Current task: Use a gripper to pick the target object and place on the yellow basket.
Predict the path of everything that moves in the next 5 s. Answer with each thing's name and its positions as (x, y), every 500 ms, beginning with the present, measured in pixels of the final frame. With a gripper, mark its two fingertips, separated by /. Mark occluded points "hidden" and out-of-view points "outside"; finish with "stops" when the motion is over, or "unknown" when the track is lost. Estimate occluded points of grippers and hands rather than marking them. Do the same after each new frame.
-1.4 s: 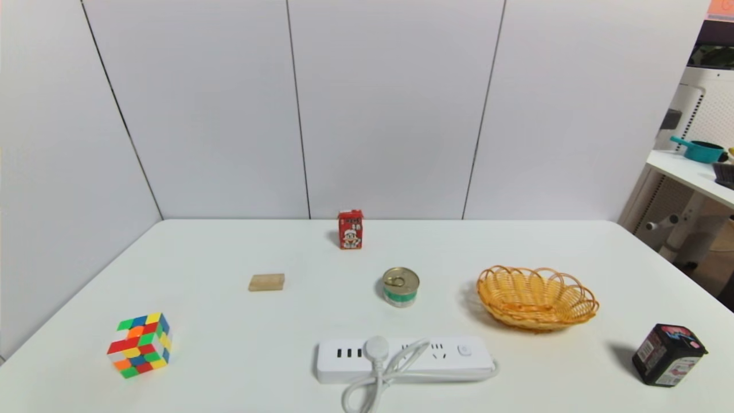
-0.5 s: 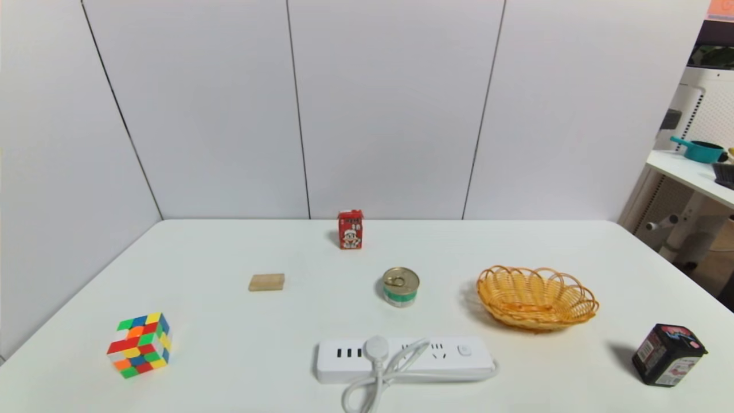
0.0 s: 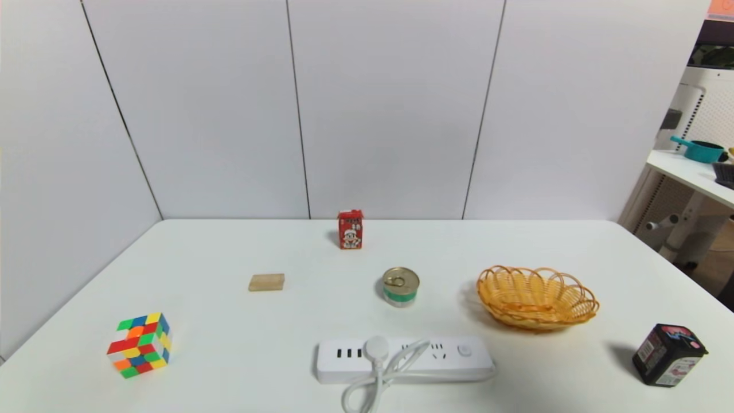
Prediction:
robot's right gripper: outside (552, 22)/outside (440, 201)/(454, 152) (427, 312)/(427, 251) (430, 345)/(424, 281) (425, 362)/(415, 292) (413, 394)/(399, 317) (401, 389)/(390, 318) (402, 392)/(392, 325) (401, 405)/(390, 334) (398, 399)/(389, 342)

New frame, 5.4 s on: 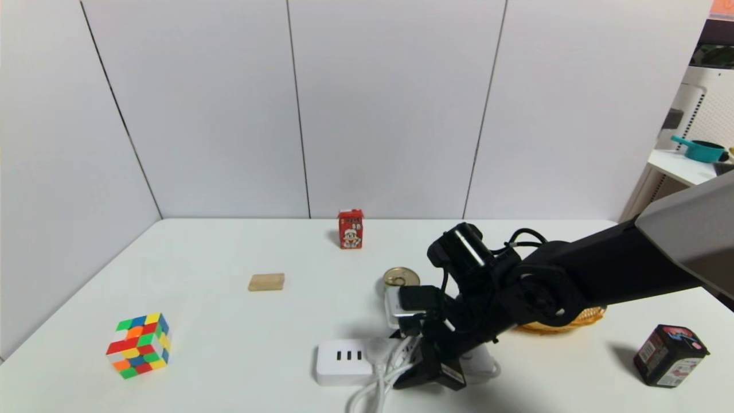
white power strip: (404, 364) (409, 342) (470, 271) (535, 246) (548, 256) (548, 273) (548, 290) (542, 286) (537, 282) stops
robot's right gripper: (397, 385)/(392, 351) (398, 366)/(394, 331) (452, 285)/(451, 254) (531, 254)/(531, 226) (534, 288)/(530, 261) (533, 292)/(529, 266) (536, 302)/(531, 277) (536, 309)/(529, 271) (534, 269)/(532, 225) (547, 207)/(554, 162) (627, 171)/(670, 146)

